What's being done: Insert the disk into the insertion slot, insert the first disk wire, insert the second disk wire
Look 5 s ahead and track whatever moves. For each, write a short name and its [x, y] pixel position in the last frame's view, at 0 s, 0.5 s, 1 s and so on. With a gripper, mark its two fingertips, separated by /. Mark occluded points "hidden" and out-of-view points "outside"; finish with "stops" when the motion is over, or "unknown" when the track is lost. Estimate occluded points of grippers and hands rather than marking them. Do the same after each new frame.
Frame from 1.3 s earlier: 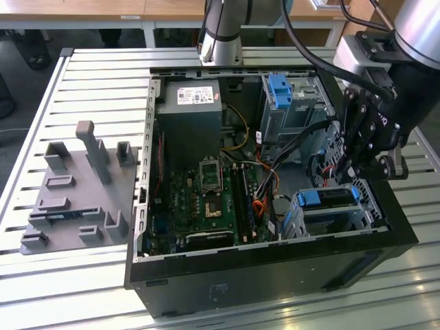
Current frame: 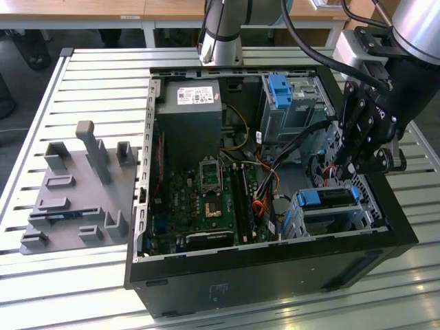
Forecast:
gripper: [344, 159]/[350, 170] [345, 157]/[351, 168] [346, 157]/[351, 168] [345, 157]/[350, 168] [345, 160]/[348, 166] [346, 161]/[348, 165] [346, 162]/[348, 165] [346, 164]/[348, 168] [347, 167]/[349, 170] stops

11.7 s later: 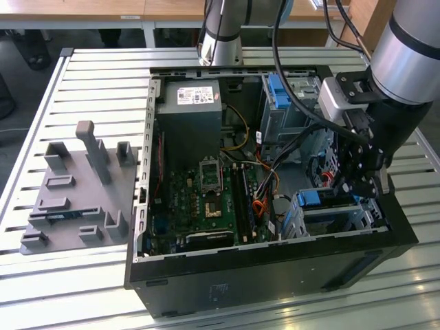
gripper: [345, 181]/[347, 184] [344, 177]/[349, 185] [346, 175]/[350, 182] [347, 175]/[349, 178] [349, 176]/[349, 176] [349, 175]/[349, 176] [349, 175]/[349, 175] [350, 172]/[351, 172] [351, 169]/[351, 169] [347, 170]/[347, 170] [338, 172]/[339, 172]

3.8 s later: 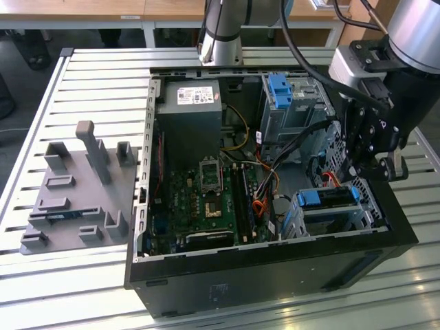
gripper: [351, 170]/[351, 170] [350, 169]/[350, 170] [341, 171]/[342, 172] [335, 173]/[336, 173] [334, 172]/[334, 172] [330, 166]/[330, 166] [326, 161]/[326, 161] [322, 158]/[322, 158] [319, 154]/[320, 154] [319, 153]/[319, 153] [317, 151]/[320, 155]

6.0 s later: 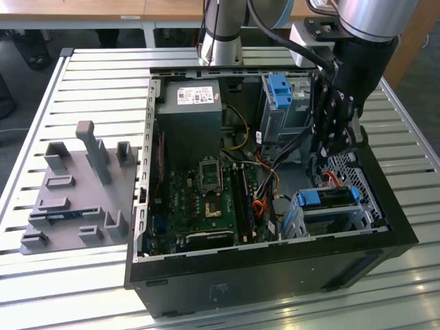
gripper: [314, 151]/[321, 161] [315, 155]/[321, 164] [316, 159]/[320, 165] [317, 162]/[319, 164] [315, 158]/[316, 160] [313, 155]/[314, 157] [314, 157]/[315, 159] [316, 162]/[318, 165] stops

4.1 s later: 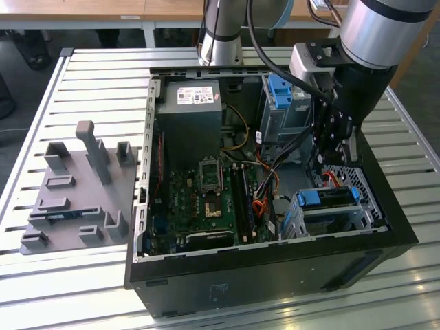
dark blue disk data wire: [311, 168] [311, 170] [311, 171] [311, 172] [312, 174] [312, 176] [313, 177] [313, 178] stops
gripper: [316, 162]/[317, 164] [316, 162]/[317, 165] [318, 165]/[319, 168] [320, 169]/[322, 172] [322, 172]/[324, 175] [324, 176]/[325, 178] [324, 176]/[325, 179] [325, 178]/[327, 181] [326, 179]/[328, 182] stops

